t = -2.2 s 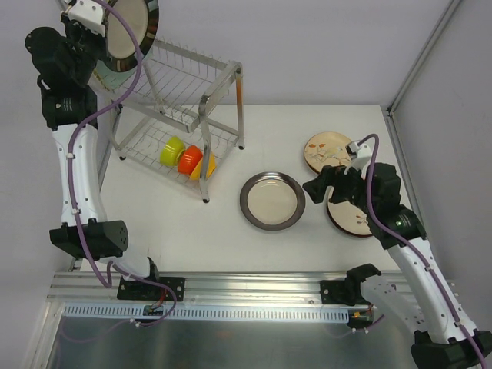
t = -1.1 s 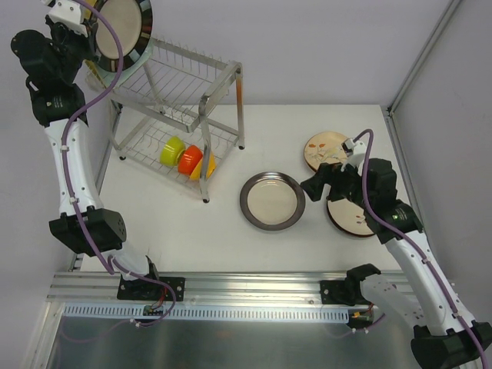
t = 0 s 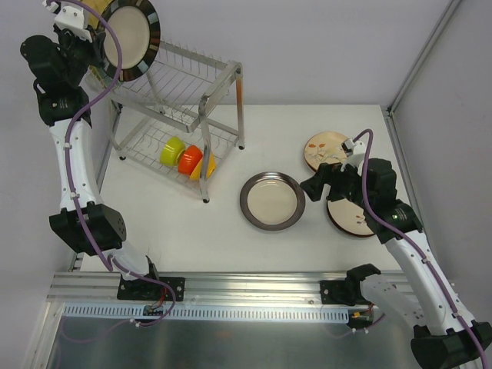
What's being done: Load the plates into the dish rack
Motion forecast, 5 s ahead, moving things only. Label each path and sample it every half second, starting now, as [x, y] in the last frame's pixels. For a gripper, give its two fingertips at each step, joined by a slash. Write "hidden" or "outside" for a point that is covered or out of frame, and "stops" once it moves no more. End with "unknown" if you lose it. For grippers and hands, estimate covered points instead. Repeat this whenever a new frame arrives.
robot's left gripper: [101, 28]/[102, 29] [97, 25]/[99, 26] [98, 29]/[99, 29] [100, 34]/[103, 35] [71, 6]/[94, 14] [70, 30]/[113, 41] [117, 121]/[149, 124] [158, 191]/[180, 189] [164, 205]/[185, 201] [165, 205]/[185, 201] [179, 210]/[196, 208]
robot's right gripper: [302, 184]/[324, 179] [302, 183]/[324, 178] [302, 183]/[324, 178] [302, 182]/[324, 178] [302, 183]/[323, 178] [301, 185]/[322, 181] [296, 199]/[316, 204] [294, 210]/[311, 221] [290, 204]/[304, 216] [286, 199]/[293, 207] [287, 206]/[288, 207]

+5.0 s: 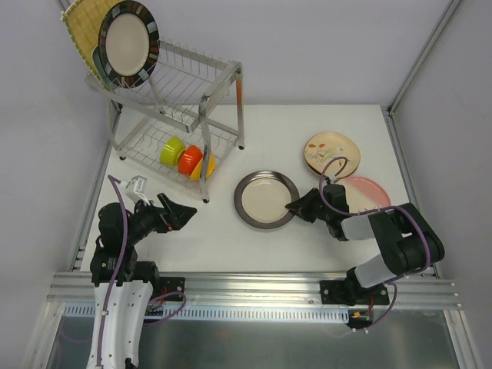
cream plate with metallic grey rim: [266, 200] [270, 205] [268, 208] [263, 207] [262, 207] [263, 208] [261, 209] [257, 213] [263, 201] [272, 176] [274, 120]
robot's left gripper: [178, 210]/[195, 208] [189, 212]/[202, 209] [203, 213]/[218, 209] [220, 212]/[238, 209] [233, 211]/[243, 209] [237, 210]/[245, 209] [241, 209]/[241, 209] [234, 210]/[235, 210] [241, 189]/[242, 190] [249, 160]/[250, 161] [252, 105]/[253, 106]
robot's right gripper: [287, 206]/[288, 206] [292, 209]/[293, 210] [290, 210]/[291, 211] [286, 206]/[287, 206] [286, 207]/[286, 207] [286, 207]/[286, 207] [287, 207]/[287, 207] [284, 208]/[294, 211] [289, 206]/[303, 205] [299, 201]/[314, 193] [297, 209]/[312, 199]

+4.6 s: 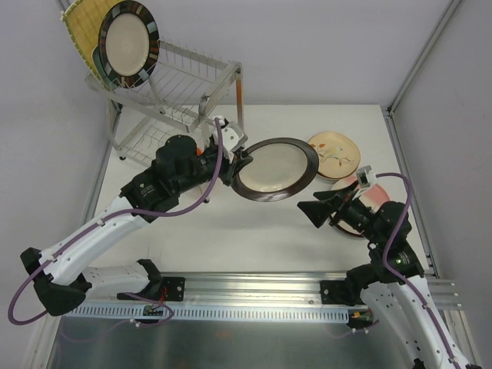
cream plate with metallic grey rim: [274, 169] [274, 104] [226, 52] [168, 18] [137, 20] [138, 36] [142, 43] [139, 44] [137, 45] stops
robot's left gripper: [252, 155]/[253, 156] [250, 93]/[251, 94] [193, 33]/[195, 34] [137, 17]/[139, 17] [111, 17]/[113, 18] [115, 33]/[117, 34] [119, 40]/[120, 41] [116, 39]/[119, 40] [93, 19]/[108, 23] [83, 23]/[124, 29] [102, 88]/[140, 90]
robot's right gripper: [299, 202]/[314, 193] [296, 209]/[312, 200] [292, 208]/[308, 200] [289, 204]/[305, 196] [285, 199]/[301, 192] [284, 199]/[300, 192] [284, 199]/[300, 193] [284, 199]/[300, 193] [284, 199]/[300, 193] [286, 197]/[302, 191] [300, 190]/[322, 188]

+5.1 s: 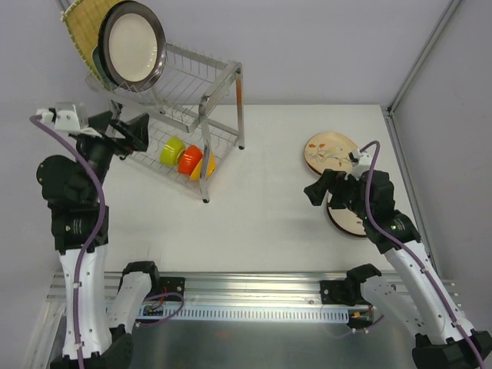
pink and cream plate with twig pattern: [359, 205] [359, 205] [359, 205] [359, 205] [353, 204] [327, 200] [304, 195] [300, 194] [300, 194] [302, 195] [309, 196]
plate with dark red rim: [357, 208] [357, 208] [357, 208] [357, 208] [351, 207] [326, 202] [302, 197] [298, 195] stops
robot's left gripper: [112, 110]/[147, 112] [150, 186]/[176, 189] [165, 203]/[189, 208] stops
robot's right gripper: [306, 189]/[330, 189] [333, 197]/[357, 210] [372, 204]/[389, 228] [379, 205]/[393, 228] [369, 199]/[383, 220] [333, 200]/[349, 216] [294, 207]/[313, 220] [313, 203]/[329, 218] [324, 206]/[332, 213] [328, 206]/[328, 206] [336, 206]/[336, 206]

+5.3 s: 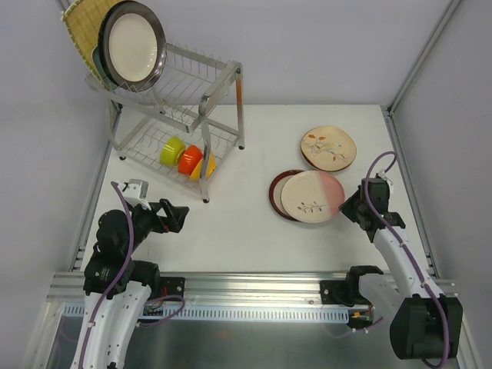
pink and cream plate with twig pattern: [313, 197] [314, 199] [314, 199] [314, 199] [314, 199] [313, 199] [311, 198] [312, 195] [309, 187] [293, 183] [274, 184]
robot's left gripper: [163, 203]/[187, 207] [163, 203]/[188, 206] [163, 203]/[188, 206] [163, 203]/[188, 206] [163, 203]/[188, 206] [163, 203]/[188, 206] [163, 203]/[188, 206] [165, 204]/[190, 207] [182, 207]/[200, 207] [196, 203]/[211, 200] [214, 200]/[231, 197]
robot's right gripper: [342, 207]/[342, 207] [341, 211]/[343, 212] [339, 206]/[347, 215] [334, 205]/[346, 221] [332, 197]/[339, 212] [328, 196]/[333, 207] [328, 201]/[330, 204] [331, 198]/[332, 200] [332, 186]/[333, 188] [316, 179]/[316, 180] [298, 178]/[297, 179]

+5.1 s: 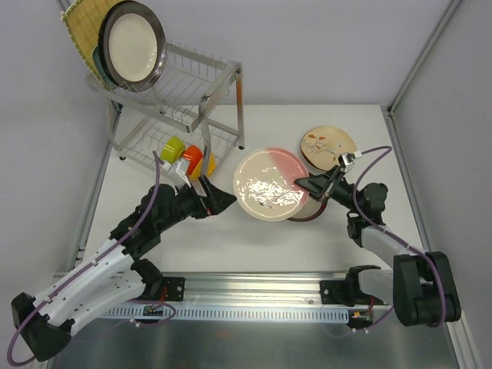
pink and cream plate with twig pattern: [271, 184] [265, 187] [263, 187] [262, 188] [260, 193] [257, 194] [253, 146] [249, 98] [204, 47] [162, 25] [141, 32]
robot's left gripper: [218, 200]/[235, 197] [233, 191]/[247, 187] [239, 190]/[247, 187] [240, 187]/[244, 186] [239, 191]/[241, 191] [238, 185]/[240, 186] [235, 162]/[237, 165] [240, 100]/[243, 104] [185, 25]/[189, 29] [134, 18]/[139, 21] [122, 26]/[126, 28]
robot's right gripper: [296, 179]/[295, 180] [288, 180]/[287, 182] [286, 180]/[286, 182] [284, 180]/[283, 181] [281, 187]/[282, 190] [284, 189]/[296, 189] [302, 193]/[322, 188] [304, 195]/[325, 192] [298, 196]/[318, 193] [294, 198]/[313, 196] [292, 200]/[311, 198]

